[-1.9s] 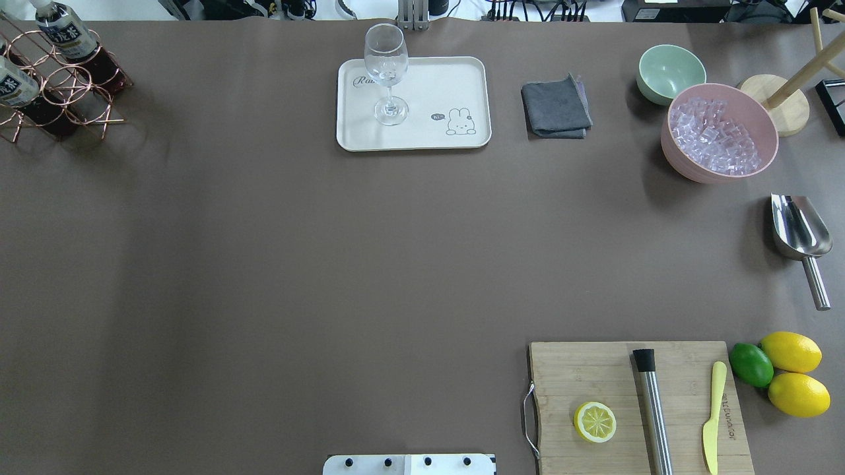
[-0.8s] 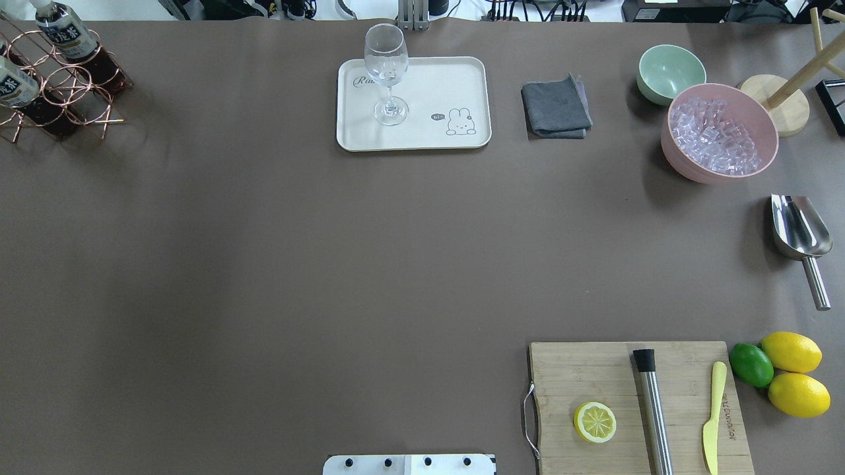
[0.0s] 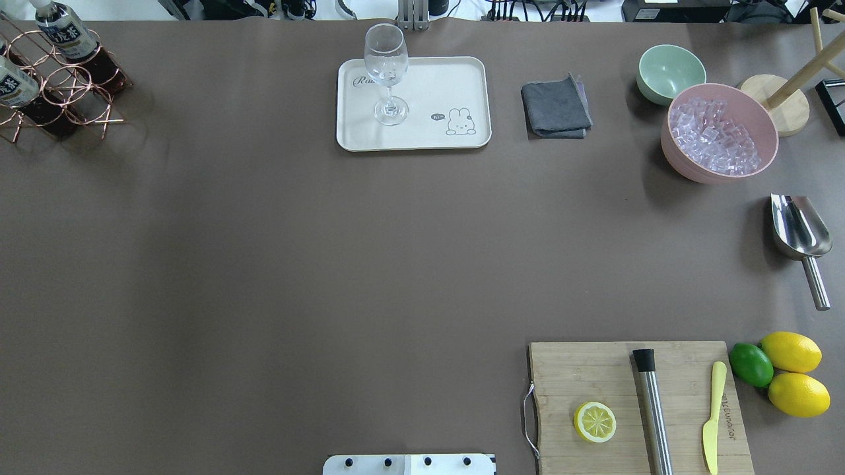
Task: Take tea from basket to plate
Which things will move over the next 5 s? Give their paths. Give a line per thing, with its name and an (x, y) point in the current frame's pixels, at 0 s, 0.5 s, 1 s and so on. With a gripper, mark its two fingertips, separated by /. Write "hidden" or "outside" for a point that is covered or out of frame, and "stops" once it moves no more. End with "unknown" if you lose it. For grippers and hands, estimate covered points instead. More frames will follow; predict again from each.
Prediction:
copper wire basket: (48, 79) (48, 79) (48, 79) (48, 79) (48, 79) (49, 78) (55, 71) (62, 64) (89, 64) (124, 97) (162, 152)
tea bottle with white cap: (79, 46) (79, 46) (79, 46) (79, 46) (79, 46) (80, 45) (87, 35) (95, 26) (127, 22) (166, 48) (212, 104)
tea bottle with white cap: (25, 94) (25, 94) (25, 94) (25, 94) (25, 94) (26, 92) (34, 79) (42, 67) (73, 64) (113, 104) (152, 165)
tea bottle with white cap: hidden hidden hidden hidden hidden hidden hidden (3, 63) (20, 58) (48, 76) (87, 123)
robot's left gripper: outside outside outside outside outside outside outside outside outside outside/(25, 0) (77, 56)/(77, 70)

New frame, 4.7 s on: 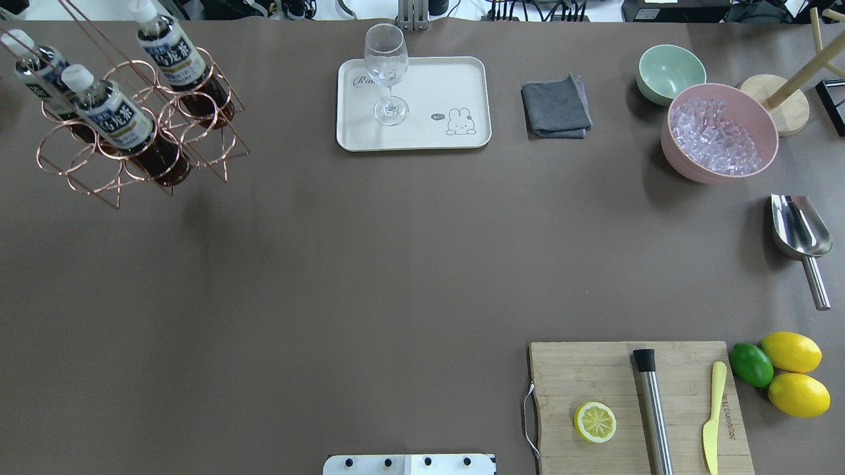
copper wire basket: (139, 116) (178, 177) (272, 250) (306, 266) (332, 271) (356, 262) (369, 282) (384, 300) (381, 304) stops
tea bottle with white cap: (182, 65) (233, 132) (327, 205) (361, 224) (387, 228) (407, 218) (423, 241) (430, 251) (431, 258) (435, 263) (436, 264)
tea bottle with white cap: (129, 129) (167, 191) (267, 263) (301, 282) (327, 288) (350, 280) (365, 300) (383, 315) (380, 321) (382, 327) (383, 327)
tea bottle with white cap: (59, 90) (107, 146) (211, 217) (246, 235) (271, 242) (299, 233) (315, 251) (317, 276) (318, 277) stops
robot's left gripper: (46, 21)/(47, 35) (109, 85)/(110, 99) (222, 165)/(222, 180) (278, 166)/(278, 182) (307, 185)/(308, 200) (325, 200)/(325, 216) (349, 218)/(350, 234) (355, 217)/(355, 232) (356, 219)/(357, 234) (361, 229)/(362, 244) (364, 234)/(364, 249)
robot's right gripper: outside outside (844, 205)/outside (821, 199)/outside (801, 204)/(828, 164) (798, 205)/(821, 161) (804, 168)/(832, 122) (801, 159)/(829, 110) (715, 183)/(752, 152) (570, 185)/(621, 197) (433, 201)/(489, 236)

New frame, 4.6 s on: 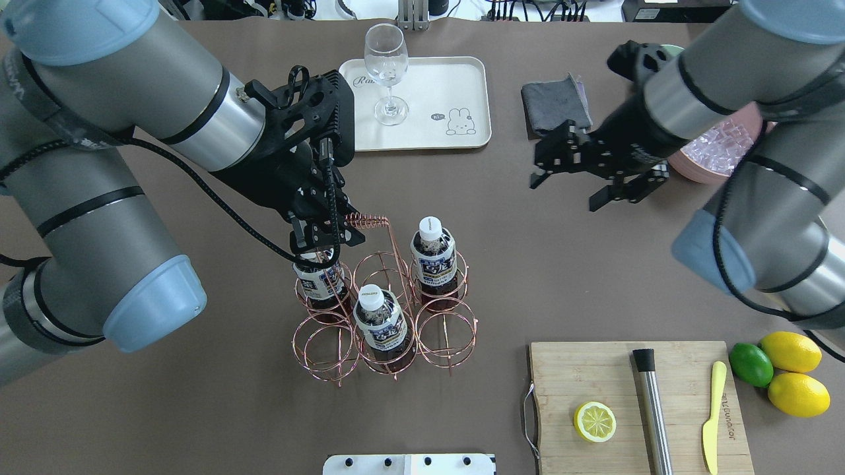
copper wire basket: (384, 309) (384, 309) (384, 310) (384, 310) (384, 308) (385, 303) (389, 273) (393, 243) (299, 205) (205, 122) (155, 90)
tea bottle with white cap: (436, 264) (436, 264) (436, 264) (437, 261) (441, 250) (444, 229) (449, 149) (453, 69) (450, 60) (450, 71) (450, 77)
tea bottle with white cap: (383, 327) (383, 327) (383, 327) (383, 327) (383, 326) (383, 320) (383, 291) (383, 261) (290, 221) (197, 137) (147, 103)
tea bottle with white cap: (322, 282) (322, 282) (321, 282) (321, 282) (321, 282) (322, 276) (331, 245) (339, 214) (223, 181) (122, 106) (71, 77)
robot's left gripper: (362, 231)/(362, 246) (365, 234)/(365, 249) (366, 233)/(366, 249) (366, 233)/(366, 248) (366, 232)/(366, 248) (365, 231)/(365, 247) (364, 219)/(364, 235) (317, 157)/(317, 173) (220, 80)/(219, 94) (96, 6)/(94, 15) (57, 1)/(55, 8)
robot's right gripper: (544, 185)/(597, 203) (426, 206)/(481, 241) (409, 226)/(461, 259) (416, 224)/(451, 247) (425, 217)/(448, 231) (462, 139)/(486, 159) (446, 44)/(469, 62) (455, 9)/(475, 21) (436, 21)/(456, 29) (436, 33)/(456, 39) (442, 42)/(461, 47)

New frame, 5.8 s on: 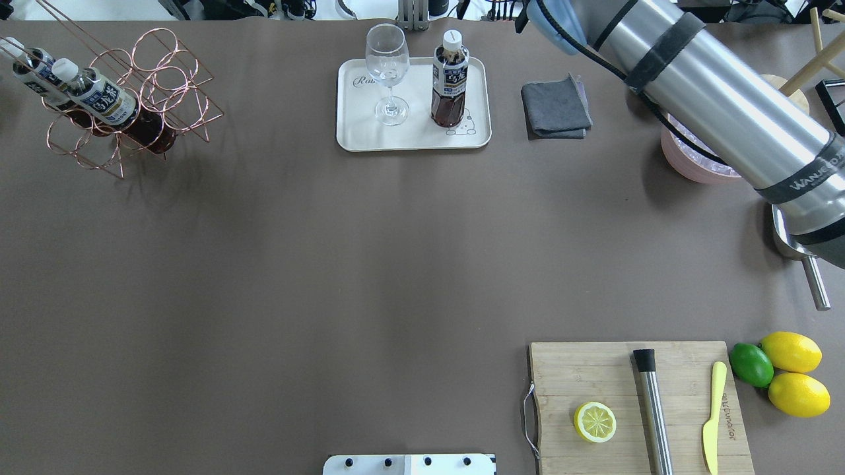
copper wire basket: (127, 96) (107, 96) (95, 100) (97, 105) (103, 103) (110, 101) stops
tea bottle with white cap: (116, 107) (95, 106) (81, 109) (83, 115) (91, 117) (100, 118) stops
tea bottle with white cap: (50, 83) (37, 74) (31, 71) (36, 77) (42, 78) (48, 79) stops
robot's left gripper: (18, 15)/(18, 25) outside outside (7, 15)/(6, 27) (9, 8)/(5, 44) outside outside outside outside outside outside
robot's right gripper: (467, 17)/(520, 29) (578, 57)/(634, 68) (721, 121)/(777, 135) (832, 172)/outside outside outside outside stops

